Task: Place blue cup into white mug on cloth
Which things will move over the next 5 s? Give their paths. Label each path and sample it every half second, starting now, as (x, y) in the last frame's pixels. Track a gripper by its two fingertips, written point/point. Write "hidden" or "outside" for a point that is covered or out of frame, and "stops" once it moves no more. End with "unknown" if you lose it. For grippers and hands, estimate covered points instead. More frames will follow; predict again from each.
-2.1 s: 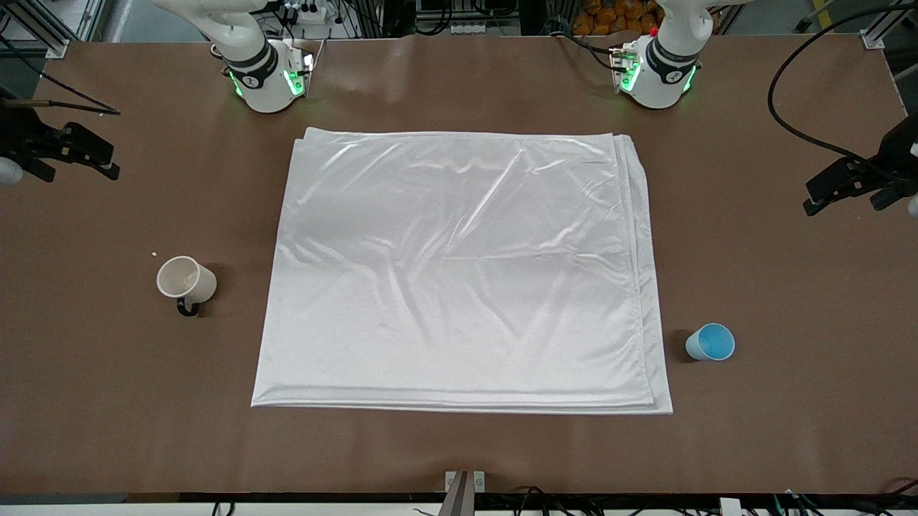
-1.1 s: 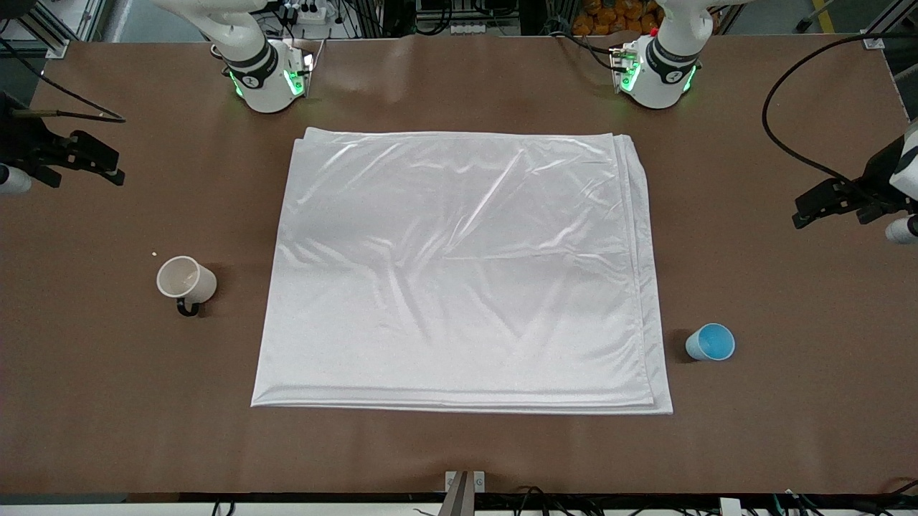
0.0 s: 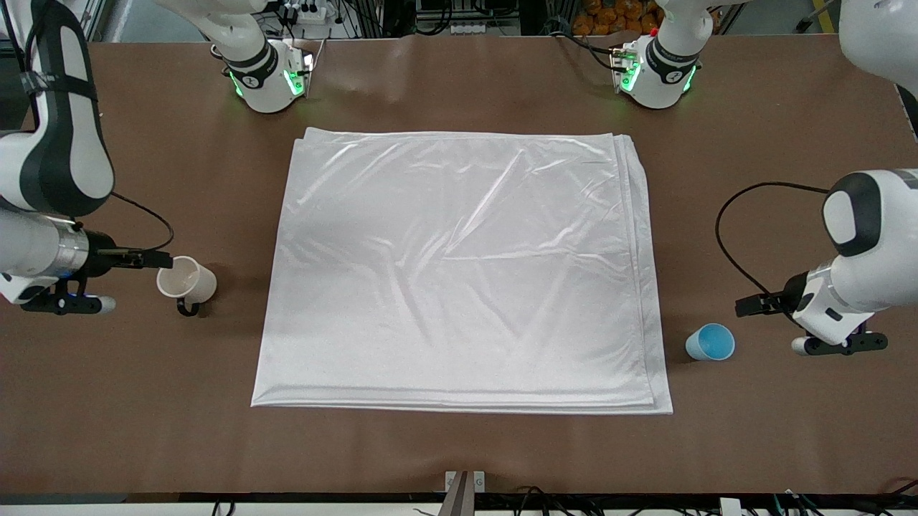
white mug with black handle: (186, 282) (186, 282) (186, 282) (186, 282) (189, 276) (221, 260) (290, 244) (373, 236) (440, 243) (455, 249) (466, 253)
blue cup: (710, 343) (710, 343) (710, 343) (710, 343) (710, 344) (709, 349) (710, 352) (711, 355) (707, 353) (681, 338) (646, 324)
robot's left gripper: (739, 313)/(783, 309) (718, 335)/(760, 332) (710, 343)/(751, 341) (708, 348)/(742, 346) (715, 350)/(725, 349) (718, 350)/(720, 350) (720, 355)/(722, 355) (722, 359)/(724, 359) (717, 357)/(719, 357) (700, 347)/(702, 347) (661, 330)/(663, 330)
robot's right gripper: (125, 261)/(170, 263) (157, 290)/(197, 289) (154, 303)/(193, 297) (170, 303)/(190, 299) (179, 297)/(187, 296) (212, 280)/(219, 280) (279, 264)/(287, 267) (356, 255)/(363, 260) (422, 257)/(427, 262) (439, 261)/(444, 267) (445, 262)/(453, 274)

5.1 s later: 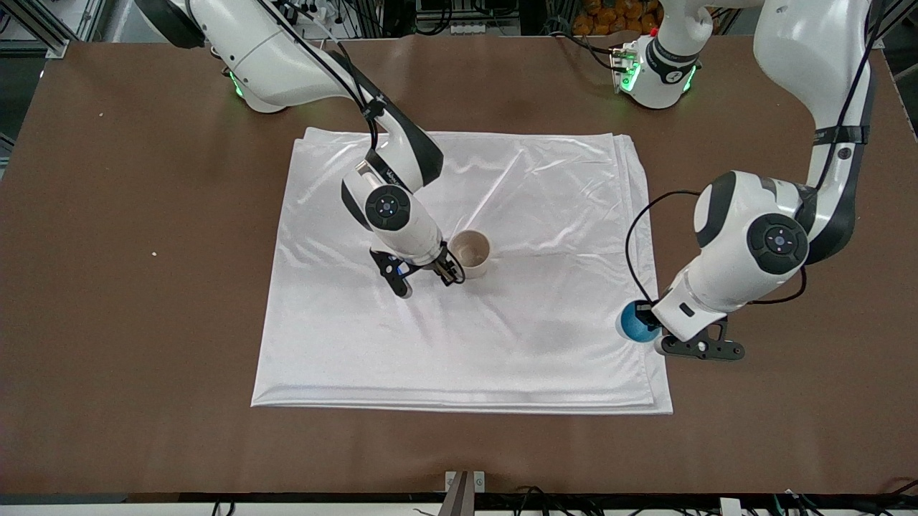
blue cup: (638, 321) (587, 304) (534, 283) (495, 263) (473, 254) stops
robot's left gripper: (650, 327)/(652, 327) (603, 312)/(605, 312) (543, 285)/(545, 284) (507, 264)/(509, 264) (487, 254)/(489, 254) (479, 249)/(481, 249) (482, 245)/(484, 245) (482, 240)/(484, 239) (470, 239)/(491, 235) (468, 236)/(510, 228) (541, 223)/(592, 214)
robot's right gripper: (439, 261)/(450, 277) (385, 245)/(415, 270) (337, 246)/(374, 262) (291, 246)/(329, 257) (239, 247)/(278, 253) (252, 240)/(291, 246) (230, 235)/(271, 241) (191, 205)/(235, 212) (125, 191)/(175, 197) (122, 185)/(173, 189) (121, 185)/(172, 190)

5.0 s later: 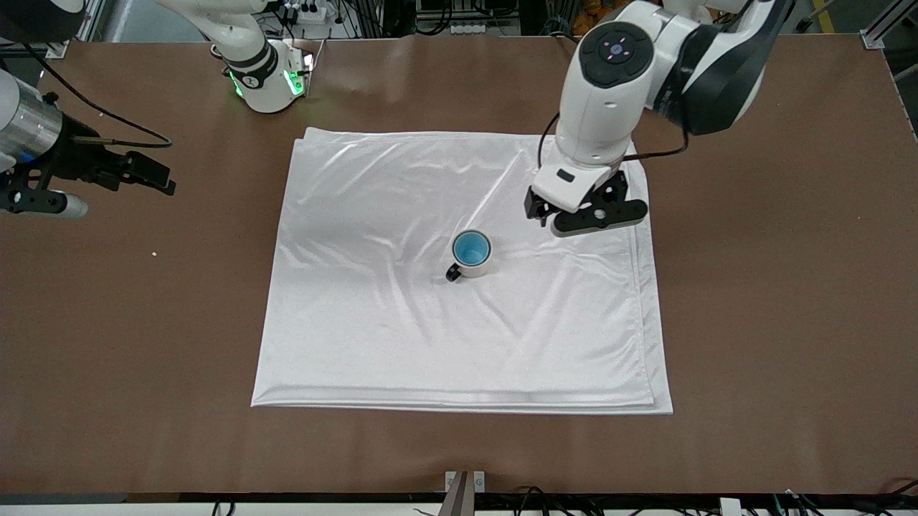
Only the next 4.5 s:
robot's left gripper: (543, 222)/(594, 214) (612, 210)/(669, 205) (691, 213)/(751, 215) (734, 224)/(794, 226) (755, 228)/(816, 227) (759, 228)/(819, 227) (776, 233)/(836, 231) (786, 232)/(848, 231) stops
robot's right gripper: (121, 185)/(172, 190) (105, 187)/(160, 192) (96, 191)/(153, 196) (96, 197)/(153, 201) (117, 200)/(173, 202) (123, 204)/(178, 205) stops

